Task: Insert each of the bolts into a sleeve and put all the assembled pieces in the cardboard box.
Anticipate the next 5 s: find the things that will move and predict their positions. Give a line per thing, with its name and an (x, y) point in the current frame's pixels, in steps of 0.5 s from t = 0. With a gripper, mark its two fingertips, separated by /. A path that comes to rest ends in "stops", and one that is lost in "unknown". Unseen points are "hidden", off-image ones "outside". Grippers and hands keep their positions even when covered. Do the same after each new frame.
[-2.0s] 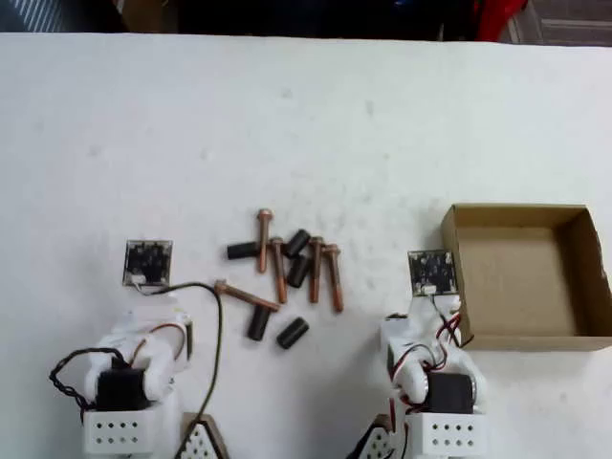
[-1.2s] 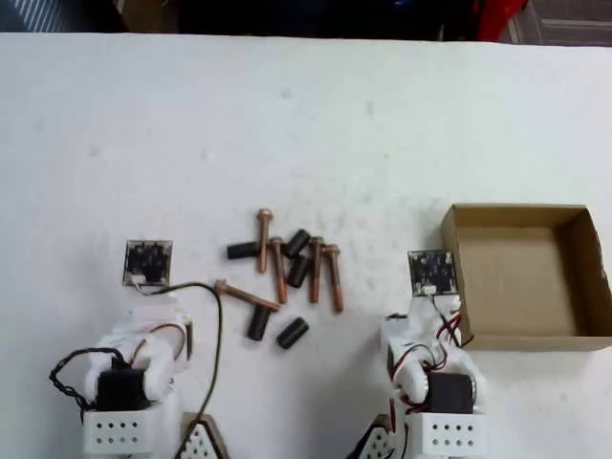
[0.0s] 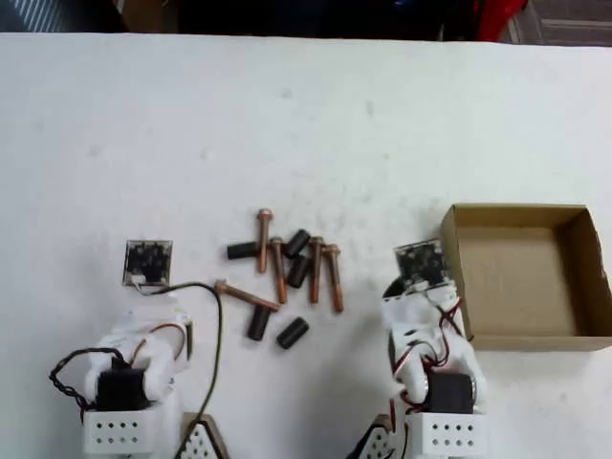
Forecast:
black sleeve: (298, 271) (298, 271) (298, 271) (298, 271) (298, 271) (298, 271) (299, 271) (300, 272) (301, 273) (310, 267) (319, 260)
copper bolt: (316, 269) (316, 269) (316, 269) (316, 269) (316, 269) (316, 269) (316, 269) hidden hidden hidden (335, 269)
right gripper: (401, 276)/(408, 274) (404, 267)/(412, 265) (407, 247)/(415, 245) (386, 228)/(395, 225) (312, 247)/(323, 243) (297, 263)/(319, 259) (289, 270)/(317, 264) (290, 272)/(315, 267) (292, 274)/(314, 270) (301, 269)/(321, 263) (311, 263)/(328, 256)

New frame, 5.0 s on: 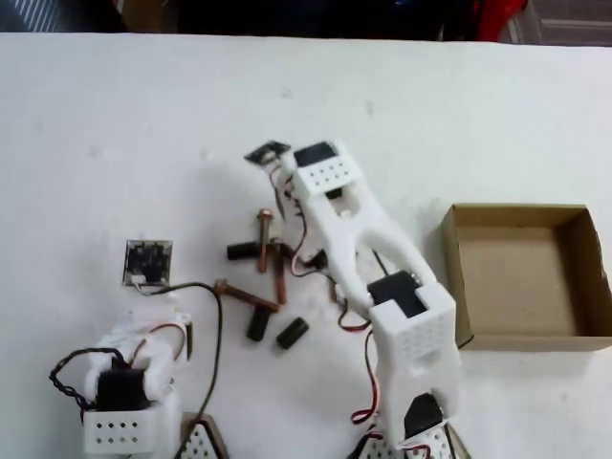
left gripper: (156, 314)/(164, 315) (156, 314)/(164, 315) (156, 314)/(164, 315) (156, 314)/(164, 315) (155, 310)/(162, 311) (149, 289)/(156, 291) (142, 269)/(150, 271) (129, 249)/(137, 251) (161, 220)/(169, 223) (224, 243)/(249, 254) (233, 237)/(259, 244)
right gripper: (311, 263)/(328, 256) (314, 226)/(331, 217) (334, 234)/(351, 225) (354, 241)/(370, 233) (369, 249)/(386, 241) (366, 256)/(383, 248) (363, 263)/(380, 256) (360, 267)/(377, 260) (361, 252)/(378, 247) (375, 246)/(393, 241) (377, 246)/(396, 241)

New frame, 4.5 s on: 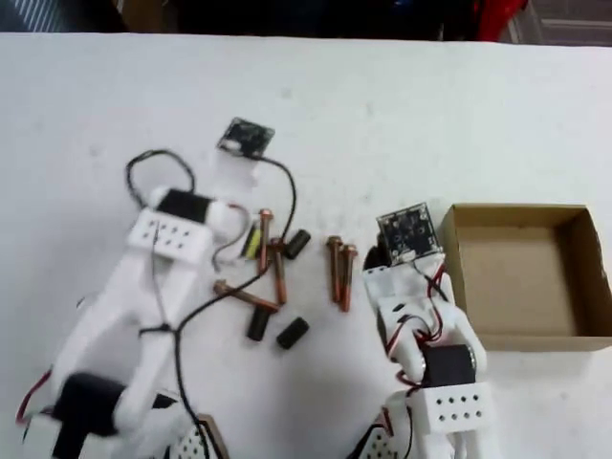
black sleeve: hidden hidden hidden hidden hidden (372, 243) (328, 239) (294, 243) (277, 242) (271, 245) (271, 245)
copper bolt: (264, 240) (264, 240) (264, 240) (262, 240) (260, 237) (254, 234) (240, 226) (215, 227) hidden (213, 180) (244, 193)
black sleeve: (243, 251) (243, 251) (243, 251) (243, 251) (236, 251) (226, 251) (226, 251) (226, 251) (226, 251) (226, 251) hidden
left gripper: (224, 243)/(249, 254) (233, 237)/(259, 244) (243, 230)/(268, 233) (251, 227)/(274, 227) (253, 225)/(269, 227) (251, 221)/(263, 224) (237, 211)/(250, 215) (206, 207)/(220, 211) (195, 189)/(212, 192) (206, 172)/(224, 173) (237, 185)/(257, 186)
right gripper: (375, 246)/(393, 241) (377, 246)/(396, 241) (380, 246)/(398, 241) (382, 246)/(400, 241) (380, 249)/(399, 243) (361, 252)/(380, 245) (318, 249)/(337, 239) (284, 253)/(302, 240) (266, 249)/(285, 237) (259, 252)/(278, 240) (259, 252)/(278, 240)

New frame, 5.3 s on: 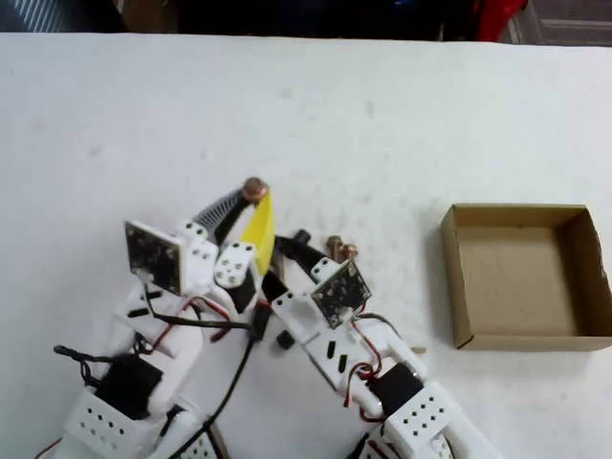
black sleeve: (271, 245) (271, 245) (271, 246) (271, 245) (271, 245) (273, 243) (274, 244) (274, 245) (280, 243) (311, 231) (325, 225)
copper bolt: (254, 200) (259, 218) (265, 230) (268, 234) (270, 237) (273, 236) (274, 237) (274, 245) (280, 244) (311, 231) (325, 225)
left gripper: (247, 191)/(267, 193) (252, 209)/(272, 212) (257, 221)/(277, 225) (260, 224)/(280, 229) (261, 228)/(292, 237) (263, 226)/(308, 244) (263, 225)/(309, 245) (255, 213)/(299, 232) (210, 183)/(224, 190) (162, 196)/(167, 197) (153, 224)/(159, 225)
right gripper: (259, 252)/(278, 240) (260, 253)/(279, 241) (260, 253)/(279, 241) (260, 252)/(279, 240) (261, 251)/(280, 239) (263, 249)/(282, 238) (263, 249)/(282, 238) (263, 250)/(282, 238) (269, 247)/(290, 236) (300, 230)/(321, 221) (313, 222)/(336, 215)

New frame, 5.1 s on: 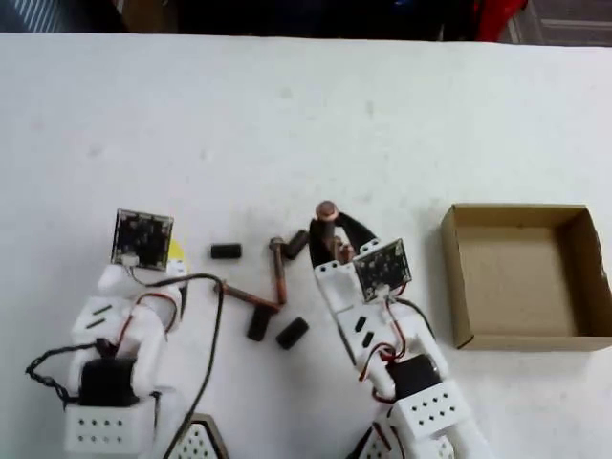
black sleeve: (326, 225) (361, 216) (445, 204) (512, 188) hidden hidden hidden hidden hidden (477, 246) (477, 246)
copper bolt: (326, 225) (361, 216) (445, 204) (515, 190) (522, 206) (489, 242) hidden hidden hidden (479, 256) (479, 256)
left gripper: (153, 229)/(160, 230) (148, 242)/(155, 243) (157, 264)/(164, 265) (163, 282)/(171, 283) (164, 298)/(172, 300) (164, 298)/(172, 300) (164, 298)/(172, 300) (163, 298)/(171, 300) (146, 302)/(154, 303) stops
right gripper: (315, 221)/(338, 214) (349, 211)/(373, 208) (433, 199)/(456, 199) (503, 183)/(526, 188) (513, 200)/(534, 205) (481, 233)/(502, 235) (458, 236)/(481, 233) (443, 217)/(467, 209) (379, 202)/(403, 192) (325, 258)/(346, 246) (309, 296)/(328, 282)

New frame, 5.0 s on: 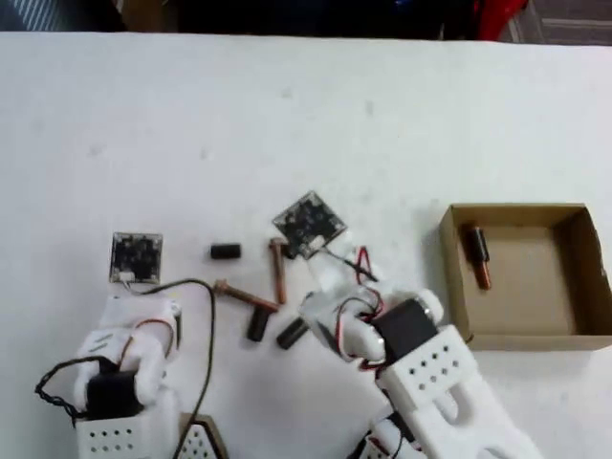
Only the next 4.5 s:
right gripper: (309, 296)/(328, 282) (305, 288)/(324, 274) (299, 278)/(319, 266) (291, 267)/(313, 257) (283, 256)/(307, 247) (279, 247)/(304, 244) (281, 243)/(307, 248) (284, 240)/(309, 252) stops

